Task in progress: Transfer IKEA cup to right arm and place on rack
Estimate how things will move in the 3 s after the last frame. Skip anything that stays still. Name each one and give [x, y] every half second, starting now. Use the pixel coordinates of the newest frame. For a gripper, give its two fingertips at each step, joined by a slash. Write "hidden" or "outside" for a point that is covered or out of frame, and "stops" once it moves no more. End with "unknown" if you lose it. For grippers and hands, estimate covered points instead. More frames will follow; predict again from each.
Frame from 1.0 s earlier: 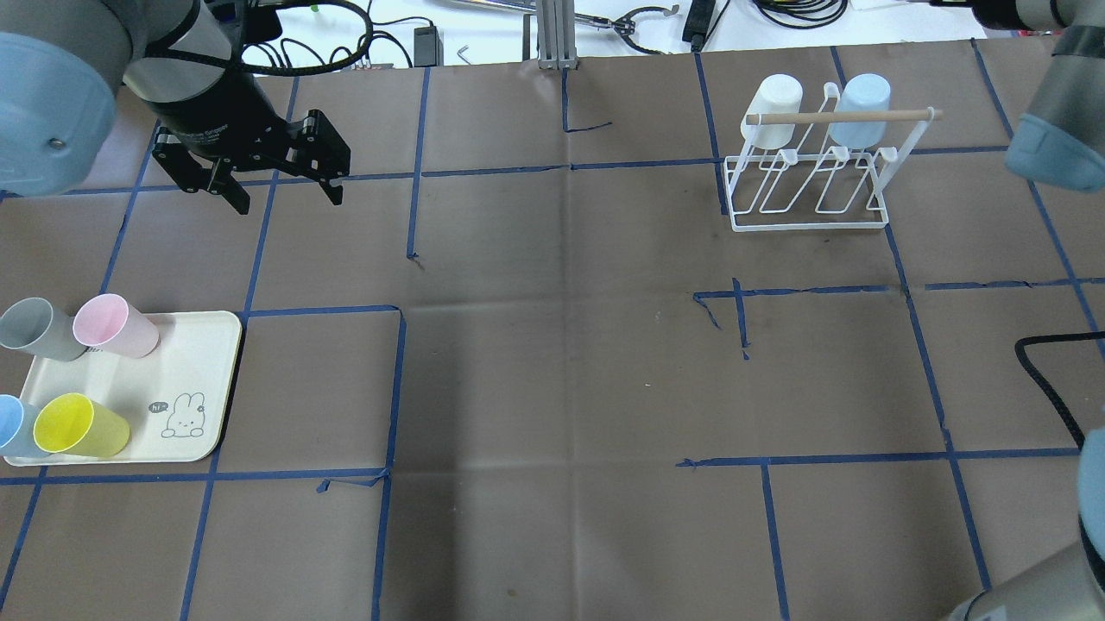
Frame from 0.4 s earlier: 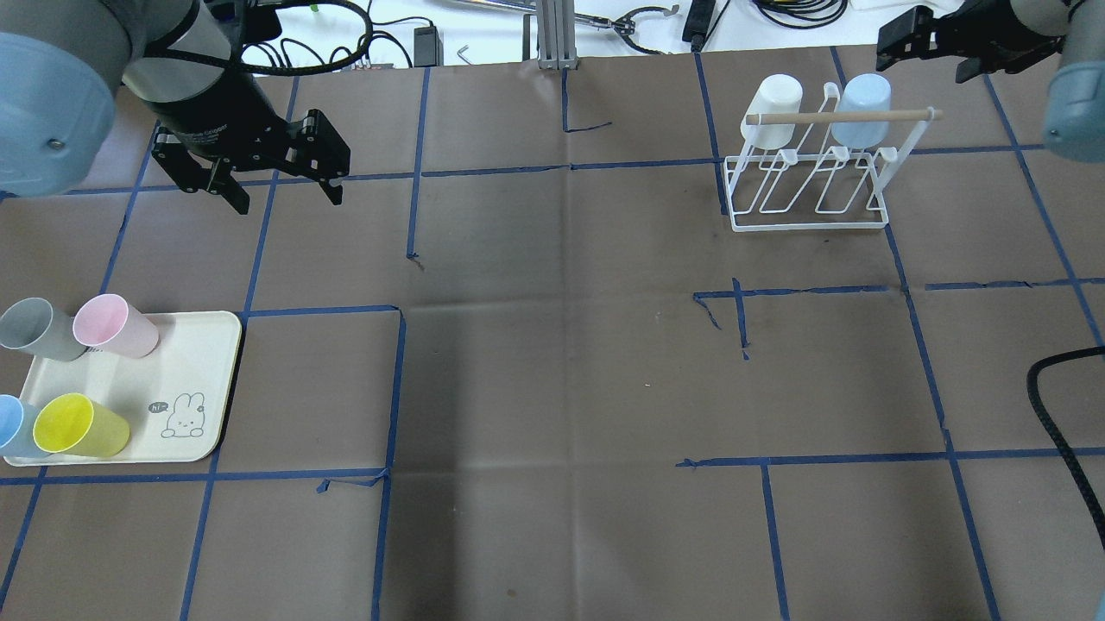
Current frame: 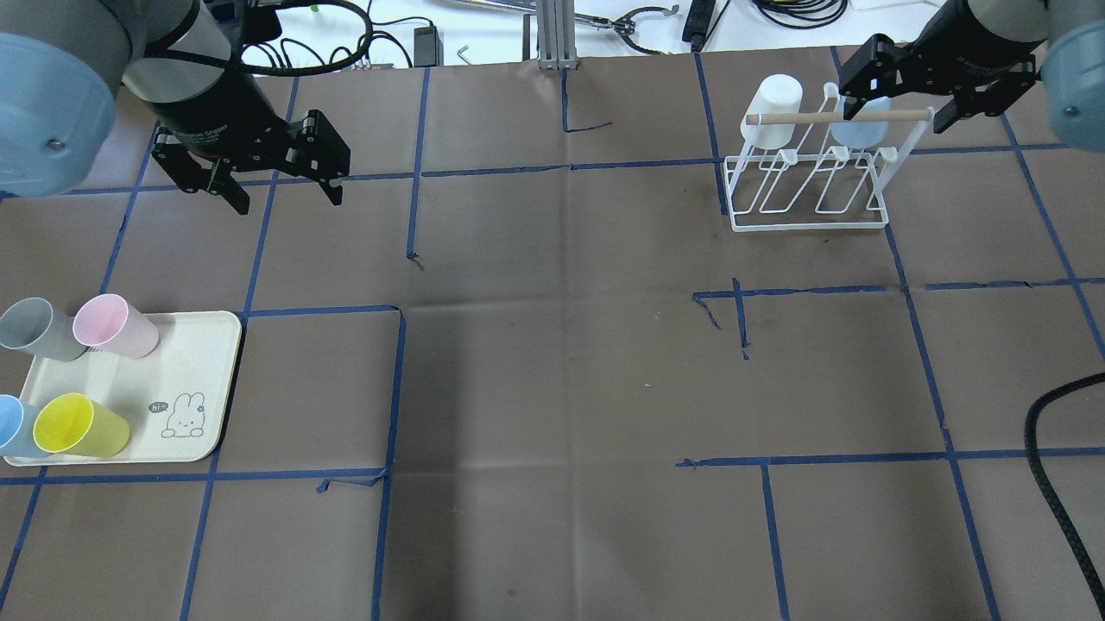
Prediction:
robot's right gripper: [849, 115]/[931, 128] [818, 163]/[909, 173] [764, 167]/[854, 172] [725, 161]/[814, 161] stops

